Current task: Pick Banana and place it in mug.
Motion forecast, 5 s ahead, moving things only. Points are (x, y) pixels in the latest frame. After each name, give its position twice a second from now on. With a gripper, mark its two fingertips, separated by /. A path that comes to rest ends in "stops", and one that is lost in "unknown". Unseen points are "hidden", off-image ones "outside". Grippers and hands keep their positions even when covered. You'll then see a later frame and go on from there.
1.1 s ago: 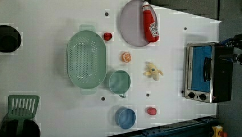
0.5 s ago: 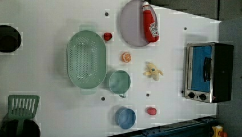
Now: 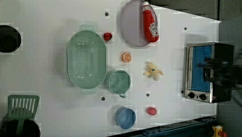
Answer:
yellow peeled toy banana: (153, 71) (153, 71) (153, 71) (155, 72) (160, 72) (165, 72) (173, 74) (183, 78) (194, 83) (147, 83) (131, 84)
black robot gripper: (197, 66)/(206, 79) (163, 75)/(171, 80) (155, 72)/(157, 73) (153, 71)/(155, 72) (158, 71)/(159, 72) (162, 70)/(164, 72) (170, 72)/(171, 74) (180, 76)/(181, 78) (190, 80)/(191, 82) (143, 80)/(144, 82) (126, 81)/(128, 83)

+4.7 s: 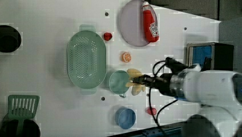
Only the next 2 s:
yellow peeled toy banana: (135, 82) (127, 85) (119, 82) (118, 81) (118, 81)
black robot gripper: (130, 79)/(133, 81) (123, 83)/(125, 85) (118, 79)/(120, 81) (127, 74)/(141, 82) (175, 68)/(190, 83)

